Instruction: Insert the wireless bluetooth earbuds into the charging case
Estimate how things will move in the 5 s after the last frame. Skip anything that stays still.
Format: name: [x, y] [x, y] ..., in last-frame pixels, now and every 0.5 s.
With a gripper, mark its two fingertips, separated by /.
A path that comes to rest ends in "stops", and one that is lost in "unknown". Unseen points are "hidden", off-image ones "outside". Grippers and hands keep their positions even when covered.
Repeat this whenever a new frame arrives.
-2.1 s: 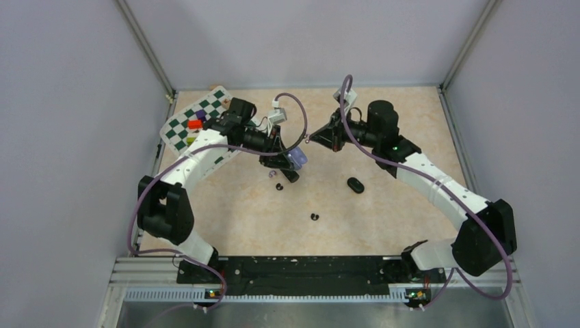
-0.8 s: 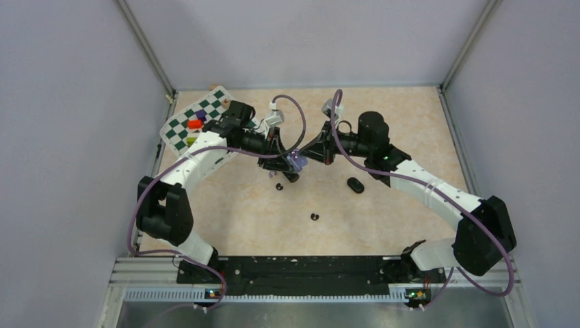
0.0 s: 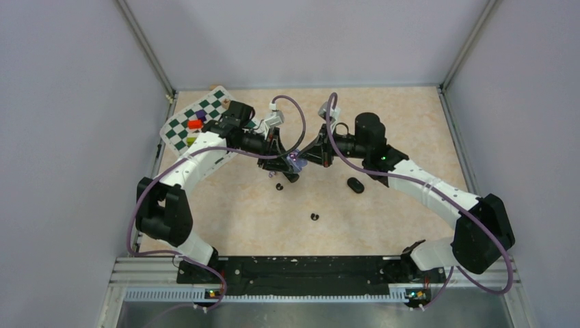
purple charging case: [296, 161] [296, 161] [296, 161] [295, 161] [295, 161] [295, 161] [295, 162] [279, 158] [245, 148] [218, 142] [209, 144]
purple earbud 1: [294, 159] [294, 159] [294, 159] [294, 159] [294, 159] [294, 159] [294, 160] [277, 156] [244, 146] [217, 139] [209, 141]
robot's left gripper: [294, 166]/[293, 170] [294, 166]/[293, 170] [294, 166]/[293, 171] [294, 166]/[293, 170] [294, 166]/[293, 170] [294, 166]/[293, 170] [293, 166]/[293, 171] [289, 168]/[288, 173] [251, 144]/[252, 150] [213, 149]/[216, 153] [210, 150]/[213, 154]
robot's right gripper: [297, 155]/[297, 155] [296, 157]/[297, 156] [296, 158]/[297, 157] [296, 159]/[297, 158] [295, 157]/[296, 156] [295, 158]/[296, 156] [301, 149]/[302, 146] [312, 133]/[314, 131] [282, 155]/[283, 154] [268, 167]/[271, 165] [267, 171]/[271, 168]

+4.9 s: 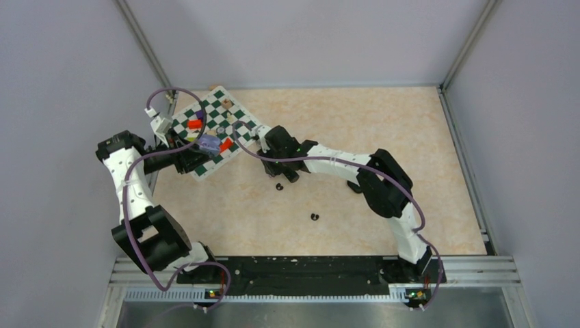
purple earbud 2: [272, 174] [272, 174] [271, 174] [269, 174] [269, 174] [269, 174] [268, 174] [267, 174] [267, 173] [293, 158] [321, 149]
robot's right gripper: [266, 172]/[270, 169] [271, 174]/[275, 171] [272, 173]/[274, 171] [271, 172]/[273, 170] [271, 173]/[273, 171] [270, 173]/[271, 171] [267, 173]/[270, 170] [269, 176]/[272, 173] [270, 175]/[271, 173] [275, 143]/[277, 142] [328, 156]/[330, 155]

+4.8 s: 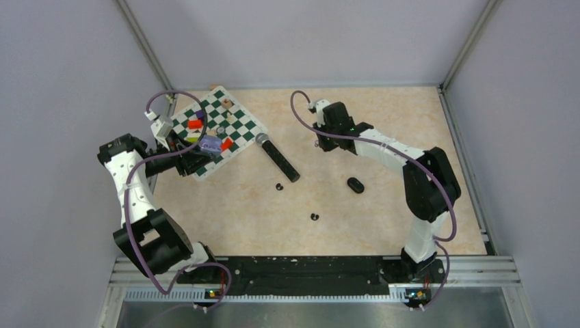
purple charging case: [210, 145] [210, 145] [210, 145] [231, 145] [253, 142] [268, 144] stops
purple earbud 1: [209, 142] [209, 142] [209, 142] [230, 142] [252, 140] [266, 142] stops
purple earbud 2: [317, 144] [327, 160] [330, 165] [330, 165] [330, 165] [330, 165] [323, 168] [318, 171] [314, 173] stops
robot's left gripper: [212, 151]/[215, 156] [212, 151]/[215, 156] [212, 151]/[215, 156] [234, 152]/[235, 156] [256, 154]/[258, 157] [269, 149]/[271, 152] stops
robot's right gripper: [320, 145]/[321, 144] [329, 157]/[332, 155] [329, 160]/[332, 158] [341, 148]/[345, 147] [340, 157]/[345, 155] [338, 158]/[342, 157] [330, 166]/[333, 164] [322, 171]/[324, 169] [316, 179]/[318, 177] [317, 154]/[319, 152] [311, 165]/[314, 163]

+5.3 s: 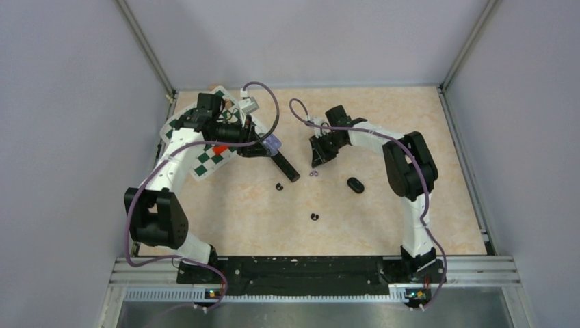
robot's right gripper: [312, 167]/[314, 166] [314, 171]/[316, 170] [316, 175]/[317, 174] [314, 176]/[316, 176] [317, 175]/[319, 175] [321, 178]/[322, 178] [320, 179]/[322, 179] [318, 180]/[320, 180] stops

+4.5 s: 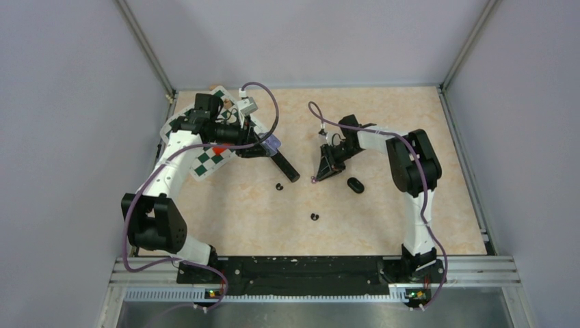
purple charging case: [270, 144] [270, 144] [270, 144] [270, 144] [270, 144] [270, 144] [277, 151] [284, 159] [292, 168] [294, 171] [295, 172]
purple earbud 1: [268, 141] [268, 141] [268, 141] [268, 141] [268, 141] [268, 142] [276, 148] [282, 156] [290, 165] [292, 168] [293, 169]
purple earbud 2: [314, 179] [311, 180] [309, 182] [305, 182] [301, 183] [300, 181] [310, 161] [317, 149] [312, 157] [305, 166] [302, 172]
robot's left gripper: [268, 149]/[270, 153] [268, 149]/[270, 153] [268, 149]/[270, 153] [268, 149]/[270, 153] [268, 149]/[270, 153] [268, 149]/[270, 154] [270, 151]/[271, 155] [282, 164]/[283, 168] [287, 171]/[288, 175] [290, 176]/[290, 180] [291, 177]/[291, 181]
robot's right gripper: [316, 180]/[318, 180] [316, 181]/[317, 181] [311, 183]/[313, 183] [308, 183]/[311, 183] [307, 184]/[308, 183] [304, 181]/[304, 181] [316, 161]/[316, 161] [322, 148]/[322, 147] [319, 153]/[319, 153] [309, 165]/[309, 164] [305, 170]/[305, 170]

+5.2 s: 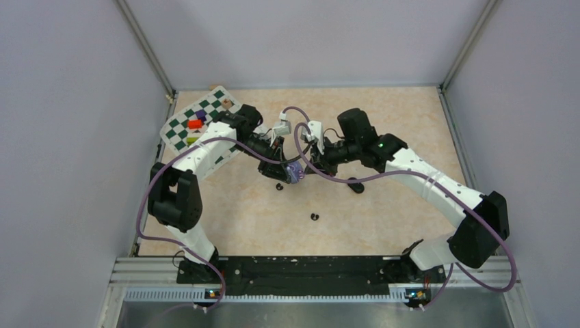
robot's right gripper: [305, 172]/[305, 171] [304, 175]/[304, 174] [302, 175]/[302, 174] [301, 176]/[301, 175] [299, 175]/[299, 174] [298, 176]/[298, 176] [297, 177]/[297, 177] [298, 179]/[298, 175] [306, 174]/[307, 169] [314, 168]/[314, 162] [328, 154]/[330, 146]

